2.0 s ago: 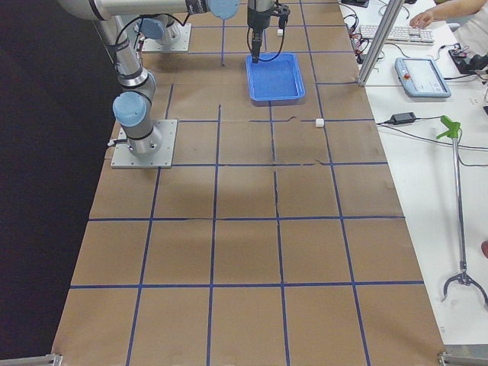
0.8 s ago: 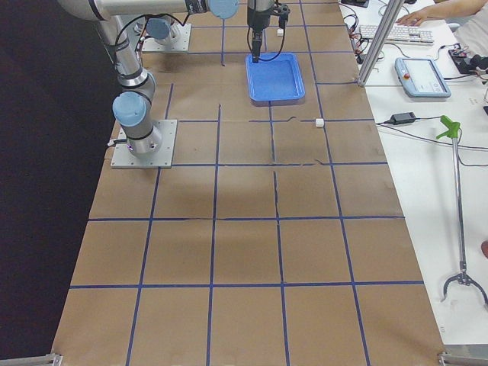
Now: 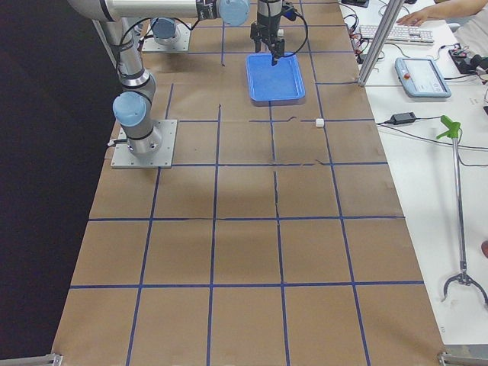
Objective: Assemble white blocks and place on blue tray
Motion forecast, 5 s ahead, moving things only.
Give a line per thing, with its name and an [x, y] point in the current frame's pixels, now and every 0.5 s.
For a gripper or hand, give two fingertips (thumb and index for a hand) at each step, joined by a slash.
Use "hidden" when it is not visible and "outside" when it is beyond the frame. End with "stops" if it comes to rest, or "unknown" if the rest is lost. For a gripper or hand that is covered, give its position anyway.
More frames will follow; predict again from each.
white block: [280, 32] hidden hidden hidden [286, 35] [280, 52] [275, 66] [271, 74] stops
robot's left gripper: [281, 7]/[281, 16] [282, 25]/[281, 33] [281, 31]/[280, 38] [282, 33]/[281, 36] [287, 36]/[284, 39] [285, 56]/[279, 57] [278, 70]/[271, 70] [274, 76]/[267, 76] [277, 74]/[266, 74] [282, 52]/[264, 55] [275, 23]/[258, 25]
robot's right gripper: [259, 54]/[275, 65] [273, 64]/[295, 67] [301, 75]/[324, 74] [314, 86]/[335, 85] [310, 102]/[331, 103] [309, 112]/[328, 113] [311, 117]/[330, 116] [309, 121]/[328, 120] [311, 121]/[324, 121] [314, 121]/[322, 121] [318, 117]/[325, 116]

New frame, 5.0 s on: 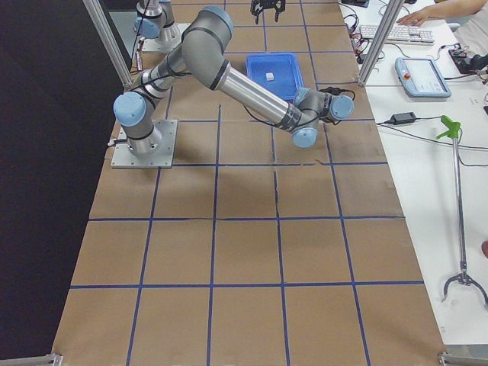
robot's left gripper: [275, 23]/[258, 25] [269, 7]/[254, 11] outside/[257, 2] outside outside outside outside outside outside stops
robot's right gripper: [318, 117]/[325, 116] [316, 106]/[323, 106] [295, 97]/[303, 97] [281, 84]/[288, 84] [274, 78]/[281, 78] [272, 80]/[278, 80] [268, 80]/[275, 80] stops

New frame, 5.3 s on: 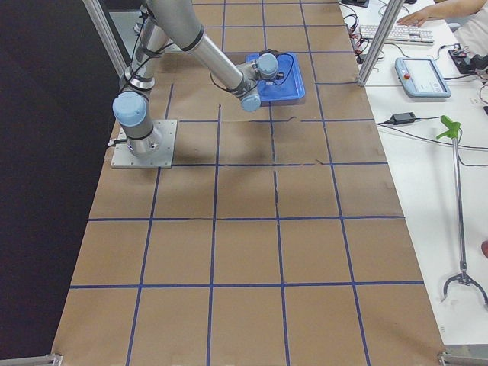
human hand: [407, 24]/[397, 23] [407, 24]/[397, 23] [411, 24]/[401, 22] [418, 24]/[407, 20] [424, 24]/[413, 18] [447, 20]/[438, 15] [469, 16]/[464, 11] [482, 13]/[479, 9] [475, 15]/[471, 10] [468, 16]/[464, 11] [450, 18]/[445, 13]
robot's right gripper: [266, 80]/[273, 80] [265, 79]/[274, 79] [264, 80]/[274, 80] [263, 79]/[277, 79] [267, 77]/[284, 78] [273, 75]/[291, 79] [274, 72]/[293, 79] [272, 68]/[288, 80] [268, 62]/[275, 76] [267, 49]/[269, 64] [264, 50]/[265, 65]

